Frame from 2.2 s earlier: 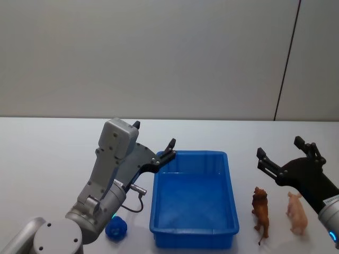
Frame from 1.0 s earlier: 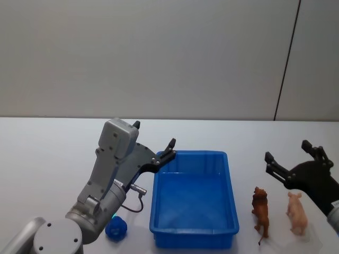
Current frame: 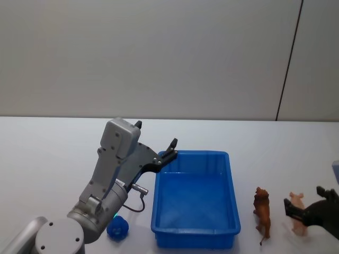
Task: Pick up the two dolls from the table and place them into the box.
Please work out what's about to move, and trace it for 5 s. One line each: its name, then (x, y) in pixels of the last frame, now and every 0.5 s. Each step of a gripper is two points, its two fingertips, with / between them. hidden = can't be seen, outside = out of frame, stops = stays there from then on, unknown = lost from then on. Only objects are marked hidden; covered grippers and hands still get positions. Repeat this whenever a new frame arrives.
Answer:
pink toy pig: (297, 214) (297, 214) (294, 199) (290, 184) (281, 172) (247, 169) (226, 183) (209, 201) (191, 219) stops
right gripper: (286, 199)/(319, 187) (282, 216)/(311, 205) (282, 203)/(307, 194) (282, 190)/(302, 183) (275, 180)/(291, 173) (243, 178)/(259, 170) (235, 184)/(254, 173) (232, 192)/(256, 177) (230, 200)/(257, 181) (241, 211)/(270, 194) (249, 217)/(275, 203)

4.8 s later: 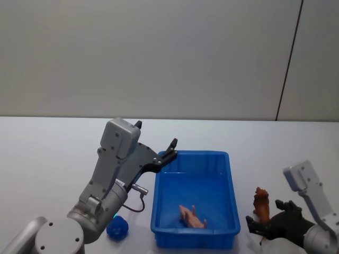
pink toy pig: (191, 219) (191, 219) (191, 219) (191, 219) (191, 219) (188, 219) (175, 221) stops
brown toy lion: (261, 212) (260, 210) (259, 204) (256, 182) (235, 180) (206, 205) (200, 206) stops
left gripper: (139, 122)/(176, 140) (138, 122)/(175, 140) (138, 122)/(174, 140) (138, 122)/(174, 140) (138, 122)/(174, 140) (138, 122)/(174, 140) (138, 122)/(175, 140) (135, 124)/(172, 141) (116, 131)/(153, 148) (95, 156)/(132, 171) (92, 183)/(128, 201)
right gripper: (248, 217)/(277, 201) (251, 217)/(271, 206) (256, 212)/(269, 206) (252, 190)/(265, 184) (234, 178)/(248, 170) (212, 182)/(231, 170) (219, 180)/(247, 162) (243, 174)/(273, 157) (250, 173)/(280, 155) (252, 172)/(282, 155) (252, 172)/(282, 155)

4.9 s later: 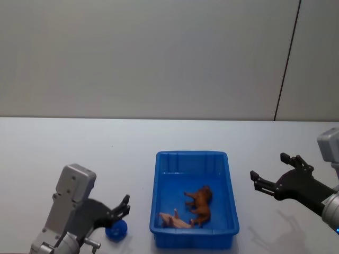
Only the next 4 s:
round blue toy: (116, 228) (116, 228) (116, 228) (116, 228) (117, 227) (121, 221) (126, 210) (145, 175) (180, 185)
left gripper: (91, 177)/(128, 196) (97, 206)/(129, 222) (99, 210)/(128, 228) (100, 210)/(127, 228) (106, 213)/(127, 226) (111, 212)/(129, 221) (118, 204)/(133, 211) (141, 168)/(152, 176) (168, 142)/(184, 157)

